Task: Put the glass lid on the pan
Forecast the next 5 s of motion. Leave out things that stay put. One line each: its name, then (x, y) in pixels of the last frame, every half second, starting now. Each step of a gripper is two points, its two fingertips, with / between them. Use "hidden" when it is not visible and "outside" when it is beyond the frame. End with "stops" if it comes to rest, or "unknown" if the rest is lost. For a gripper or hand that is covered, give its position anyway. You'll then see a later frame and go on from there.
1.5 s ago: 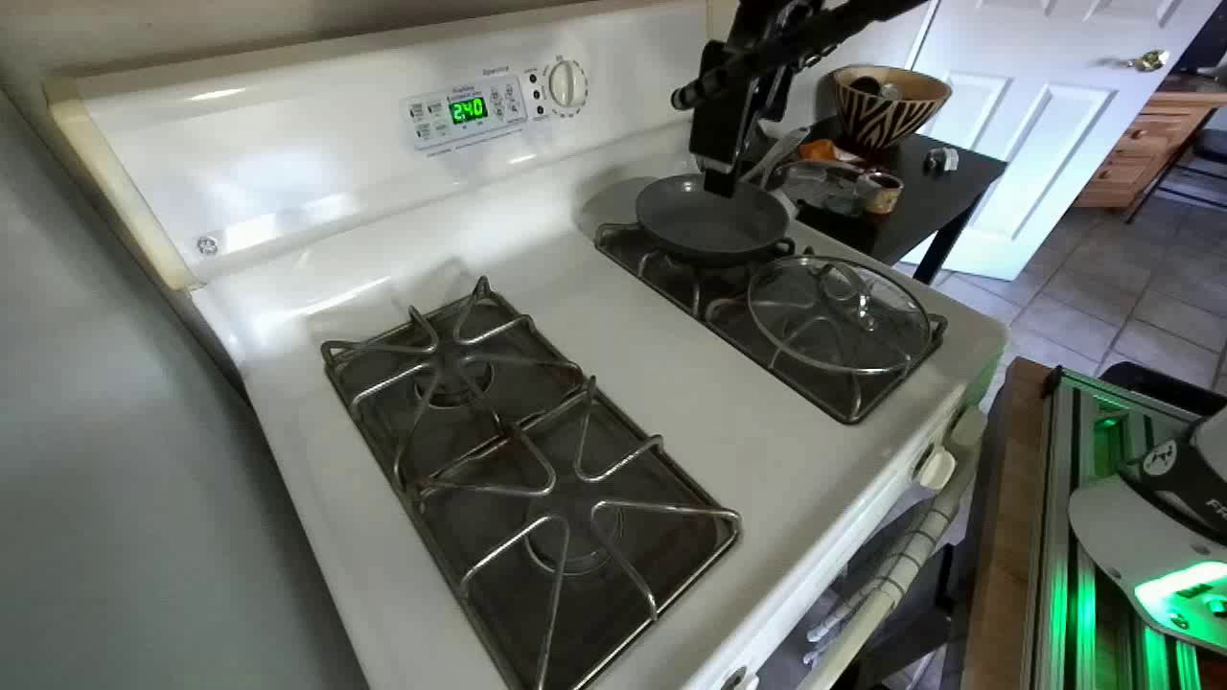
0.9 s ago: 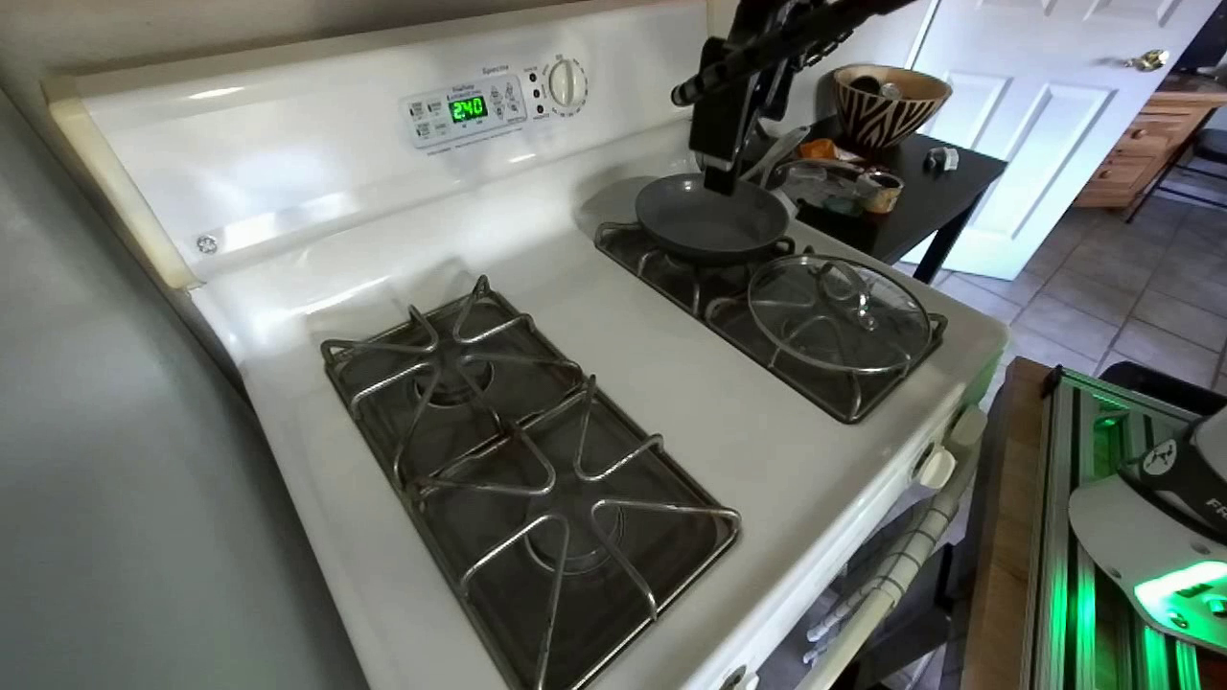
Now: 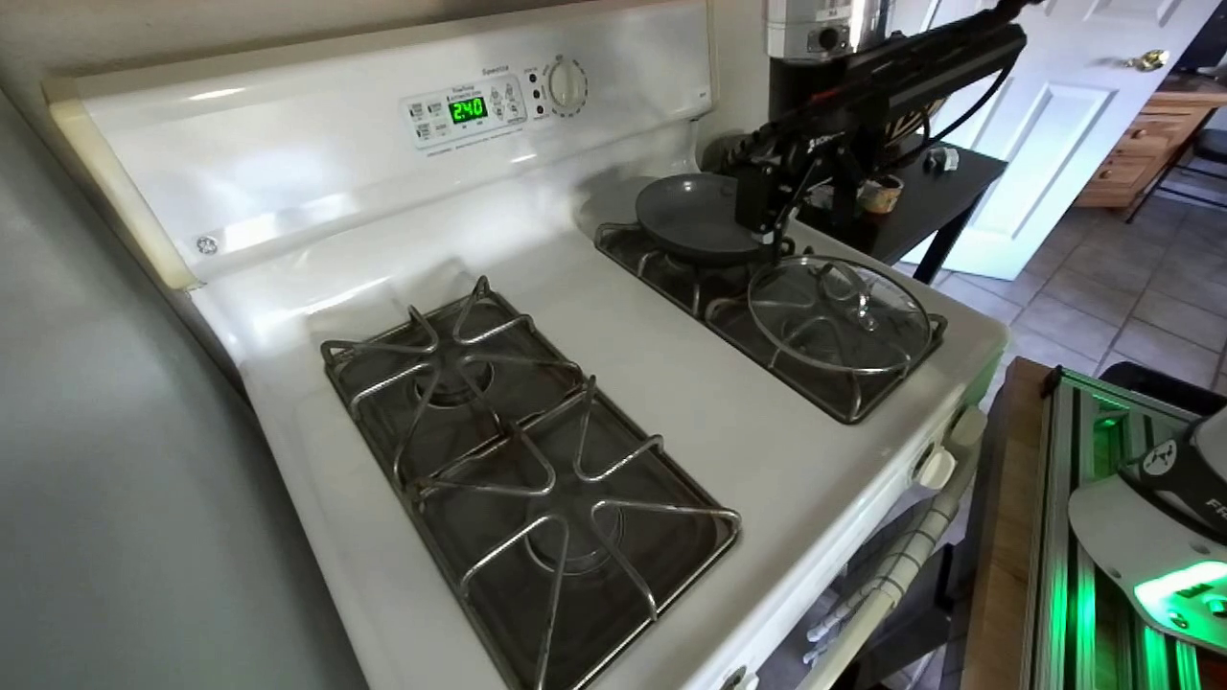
gripper: (838, 220)/(773, 258) (852, 247)/(788, 279) (854, 257)/(791, 282) (875, 266)/(813, 290) (881, 269)/(821, 292) (879, 271)/(825, 291) (873, 276)/(835, 290) (871, 276)/(839, 287) (863, 276)/(840, 284) (856, 276)/(831, 285) (839, 284)/(832, 287)

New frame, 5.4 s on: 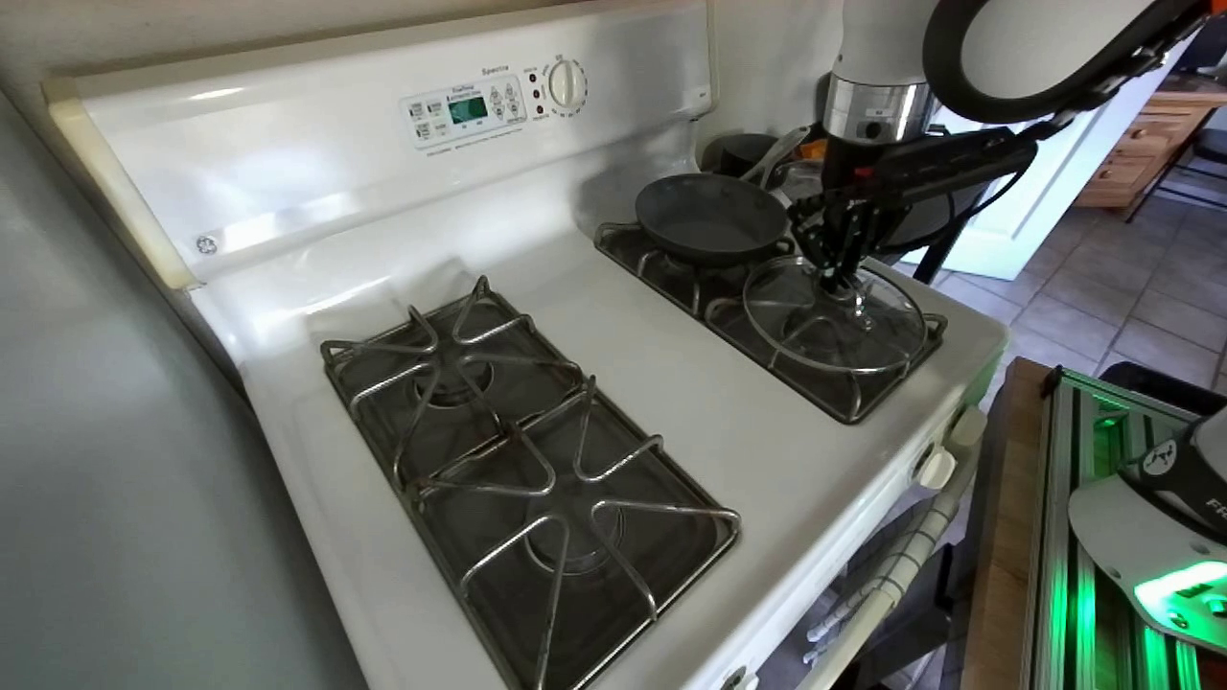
glass lid: (834, 314) (834, 314) (834, 314) (834, 314) (831, 314) (830, 314) (829, 313) (819, 311) stops
gripper: (839, 284)/(832, 287) (842, 280)/(823, 287) (858, 260)/(801, 282) (868, 272)/(819, 296) (854, 285)/(831, 296) (872, 274)/(816, 303) (856, 283)/(810, 308) (826, 287)/(816, 293) stops

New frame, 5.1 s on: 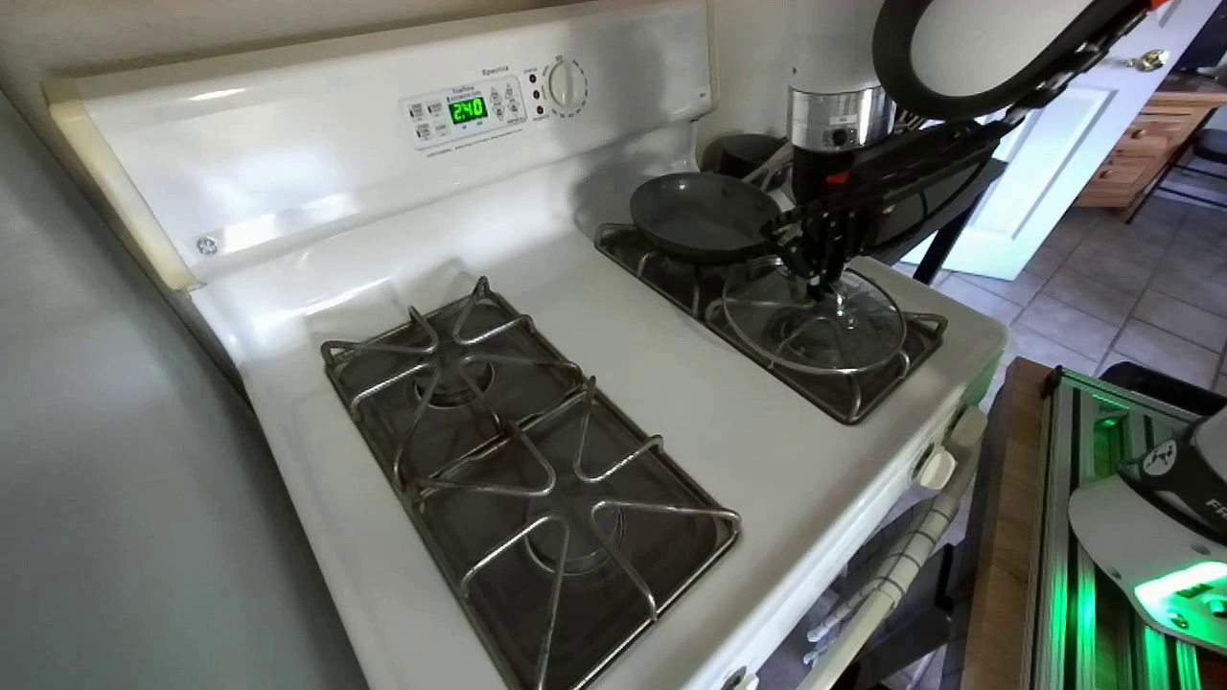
glass lid: (815, 312) (818, 314) (820, 314) (820, 313) (822, 310) (828, 308) (836, 305) (837, 301) (837, 295) (832, 281) (801, 243)
gripper: (824, 291)/(820, 293) (830, 291)/(826, 294) (830, 291)/(825, 293) (831, 290)/(826, 293) (828, 285)/(824, 287) (837, 284)/(833, 287) (844, 282)/(840, 285) (844, 275)/(839, 278) (848, 269)/(844, 271) (845, 255)/(840, 258) (813, 215)/(808, 217)

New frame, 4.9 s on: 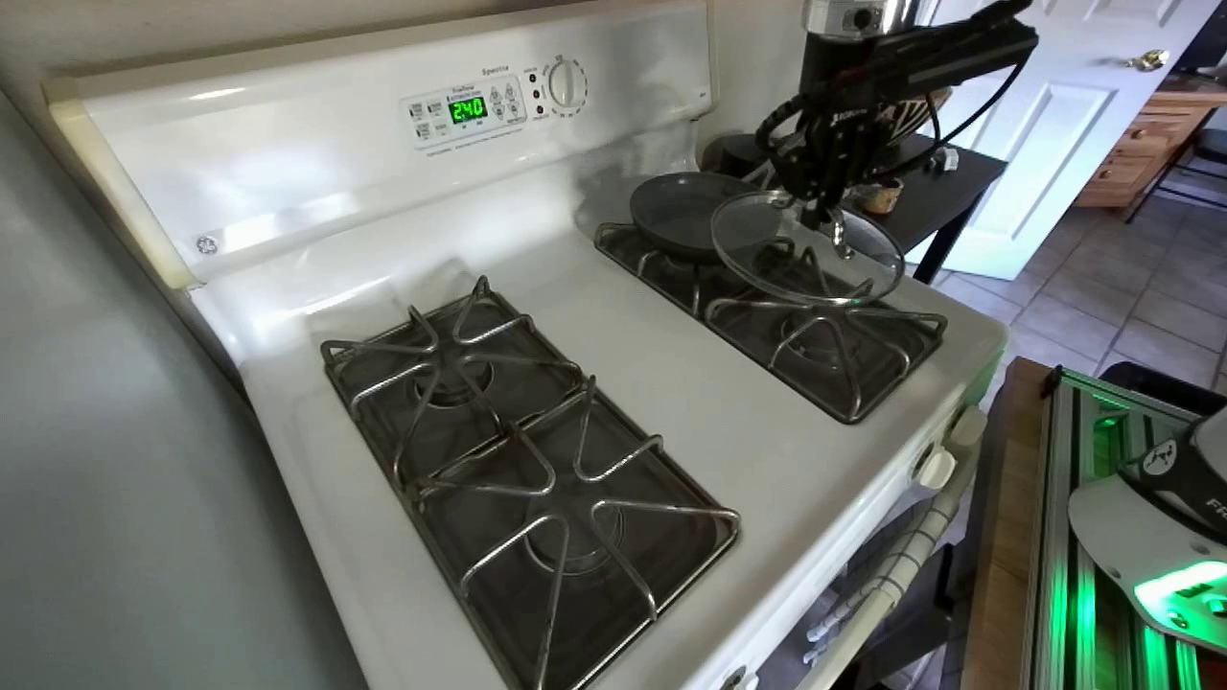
glass lid: (807, 247) (761, 213) (727, 194) (720, 196) (714, 198) (709, 200) stops
gripper: (820, 221)/(815, 223) (772, 186)/(767, 188) (737, 168)/(732, 170) (730, 172)/(725, 174) (720, 174)/(715, 176) (720, 177)/(715, 178) (714, 181)/(709, 182) (711, 184)/(706, 185) (713, 184)/(708, 185) (714, 185)/(709, 186) (729, 170)/(688, 177)

